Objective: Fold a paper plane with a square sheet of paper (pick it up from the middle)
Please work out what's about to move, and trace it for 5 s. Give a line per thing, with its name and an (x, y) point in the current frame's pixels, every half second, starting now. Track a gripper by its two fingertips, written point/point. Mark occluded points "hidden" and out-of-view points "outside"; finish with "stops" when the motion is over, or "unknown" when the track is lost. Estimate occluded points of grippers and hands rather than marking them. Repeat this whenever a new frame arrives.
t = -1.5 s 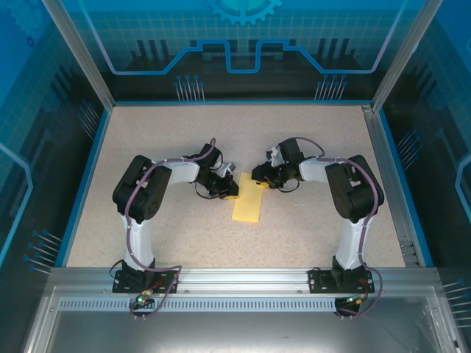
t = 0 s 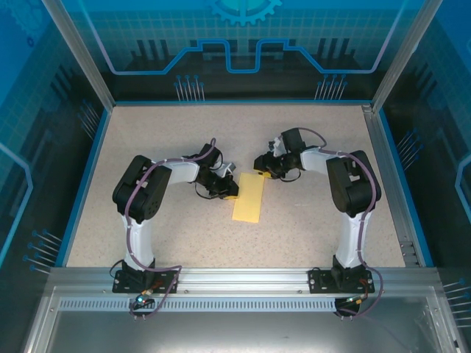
robot's right gripper: (253, 169)/(259, 173) (254, 171)/(260, 175) (254, 164)/(261, 169) (252, 186)/(259, 190) (251, 190)/(258, 194) (250, 195)/(257, 199) (249, 203)/(256, 207) (244, 208)/(252, 212) (244, 212)/(252, 216) (241, 219)/(249, 223) (248, 189)/(255, 193)

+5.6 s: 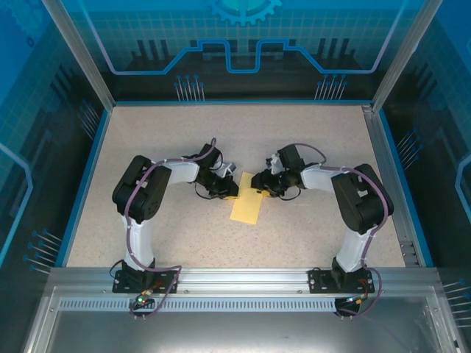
robot's right gripper: (251, 187)/(258, 191) (254, 177)/(261, 181) (255, 172)/(262, 176) (254, 172)/(261, 177) (259, 160)/(271, 164) (243, 223)/(256, 213) (225, 227)/(238, 215) (229, 227)/(238, 217) (234, 222)/(237, 220) (242, 221)/(243, 220) (243, 219)/(244, 219)

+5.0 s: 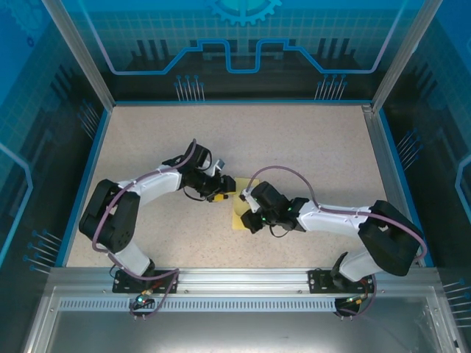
robot's left gripper: (227, 197)/(236, 193) (235, 206)/(244, 201) (241, 202)/(244, 199) (241, 201)/(244, 200) (241, 202)/(244, 200) (239, 203)/(243, 201) (232, 200)/(240, 196) (230, 200)/(238, 196) (230, 204)/(238, 200) (233, 207)/(245, 199) (237, 209)/(246, 201)
robot's right gripper: (243, 220)/(244, 219) (242, 220)/(244, 219) (241, 222)/(247, 216) (234, 231)/(243, 220) (236, 229)/(244, 219) (240, 222)/(241, 221) (249, 219)/(249, 219) (248, 216)/(249, 216) stops

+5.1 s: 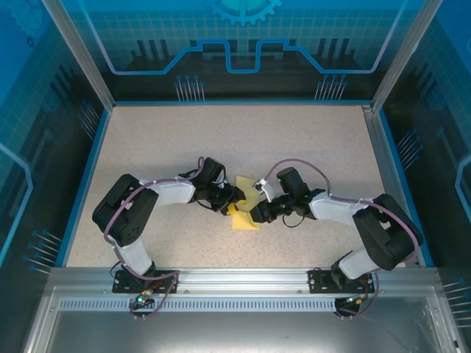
robot's left gripper: (238, 209)/(245, 203) (241, 208)/(246, 203) (242, 206)/(246, 202) (242, 207)/(246, 202) (240, 207)/(245, 202) (234, 208)/(243, 201) (232, 204)/(243, 197) (227, 206)/(240, 198) (233, 207)/(245, 196) (246, 198)/(247, 196) (246, 187)/(247, 186)
robot's right gripper: (248, 216)/(250, 215) (243, 230)/(250, 221) (233, 233)/(244, 219) (238, 225)/(245, 218) (244, 219)/(244, 219) (251, 216)/(251, 216) (254, 213)/(254, 213) (251, 208)/(252, 208) (246, 211)/(247, 211) (247, 212)/(251, 209) (263, 201)/(271, 196)

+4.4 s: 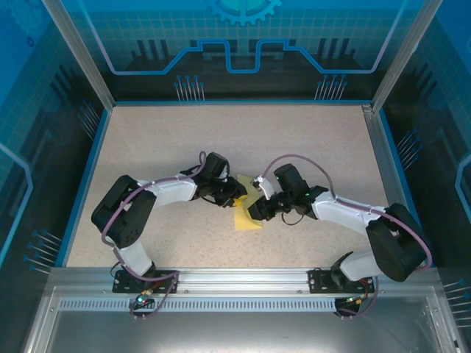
yellow sheet of paper: (247, 203) (244, 202) (241, 200) (238, 199) (237, 200) (236, 202) (237, 203) stops
robot's left gripper: (244, 200)/(247, 197) (247, 190)/(247, 190) (237, 177)/(237, 177) (239, 191)/(240, 191) (238, 198)/(242, 197) (239, 199)/(245, 197) (239, 199)/(245, 197) (238, 199)/(244, 197) (228, 194)/(239, 192) (220, 197)/(232, 194) (222, 199)/(233, 196)
robot's right gripper: (247, 213)/(249, 210) (259, 203)/(267, 198) (272, 198)/(283, 193) (265, 208)/(277, 202) (239, 222)/(251, 211) (227, 232)/(242, 218) (226, 226)/(238, 217) (233, 221)/(234, 221) (239, 220)/(239, 220) (243, 213)/(243, 213) (248, 214)/(248, 214)

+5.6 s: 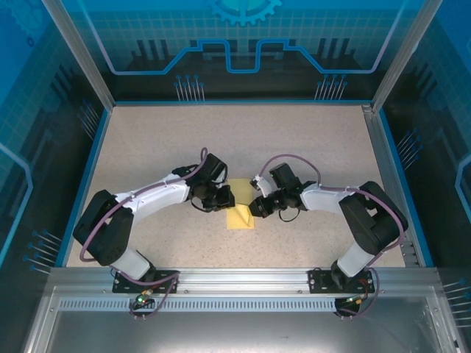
robot's left gripper: (230, 207)/(233, 206) (234, 220)/(235, 219) (230, 222)/(232, 222) (229, 223)/(231, 222) (229, 224)/(231, 223) (229, 224)/(231, 224) (229, 224)/(231, 224) (229, 225)/(231, 224) (229, 225)/(231, 225) (231, 221)/(233, 220) (231, 222)/(233, 221)

